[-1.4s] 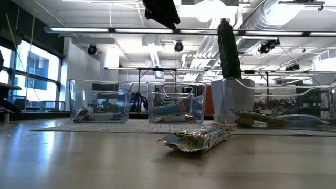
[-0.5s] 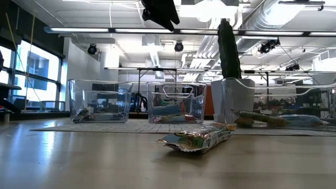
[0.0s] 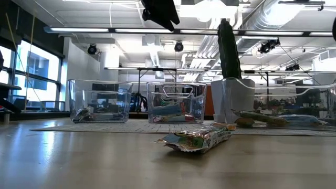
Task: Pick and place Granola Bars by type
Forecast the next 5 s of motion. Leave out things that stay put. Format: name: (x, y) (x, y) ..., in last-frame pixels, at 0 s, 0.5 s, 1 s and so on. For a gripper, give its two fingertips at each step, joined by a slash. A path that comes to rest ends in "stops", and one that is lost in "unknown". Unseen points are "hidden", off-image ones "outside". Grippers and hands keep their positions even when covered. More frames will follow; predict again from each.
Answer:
brownish wrapped granola bar: hidden hidden hidden hidden (269, 57) (269, 118) stops
robot's left gripper: (173, 30)/(178, 24) (173, 31)/(178, 24) (173, 31)/(178, 24) (173, 30)/(178, 24) (173, 30)/(178, 24) (172, 31)/(177, 25) (169, 32)/(173, 24) (148, 36)/(152, 27) (134, 34)/(137, 26) stops
robot's right gripper: outside outside outside outside (269, 37)/(269, 37) (281, 65)/(281, 65) (249, 49)/(249, 49) (225, 35)/(224, 35) (201, 69)/(192, 70) (224, 102)/(195, 100) (221, 148)/(193, 138)

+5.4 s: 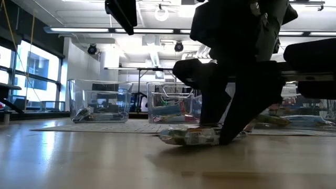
green and silver granola bar: (204, 134) (236, 66) (266, 87) (290, 104) (288, 104) (286, 105) (285, 105) (284, 105) (279, 106) (274, 107) (273, 107)
robot's left gripper: (132, 35)/(135, 27) (133, 35)/(137, 27) (133, 35)/(138, 27) (136, 34)/(141, 26) (136, 34)/(141, 27) (136, 34)/(140, 28) (137, 34)/(141, 28) (153, 26)/(159, 15) (175, 10)/outside (179, 8)/outside (179, 8)/outside
robot's right gripper: (222, 145)/(208, 140) (246, 71)/(239, 70) (280, 75)/(279, 74) (297, 107)/(295, 107) (284, 100)/(282, 100) (288, 106)/(286, 106) (288, 108)/(285, 108) (282, 106)/(280, 106) (275, 103)/(275, 103) (269, 98)/(270, 99) (261, 26)/(253, 43)

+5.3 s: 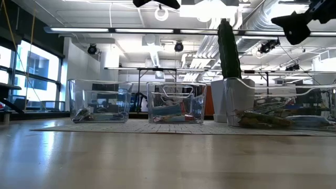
robot's left gripper: (179, 8)/outside (182, 4)/outside outside outside (85, 29)/(89, 19) (87, 50)/(86, 38) (84, 44)/(79, 31) (85, 51)/(81, 41) stops
robot's right gripper: outside/(272, 20) (289, 11)/(271, 33) (290, 13)/(271, 34) (288, 12)/(270, 32) (287, 15)/(269, 34) (292, 9)/(271, 29) (293, 15)/(272, 33) (295, 8)/(272, 28) (291, 23)/(270, 39) stops

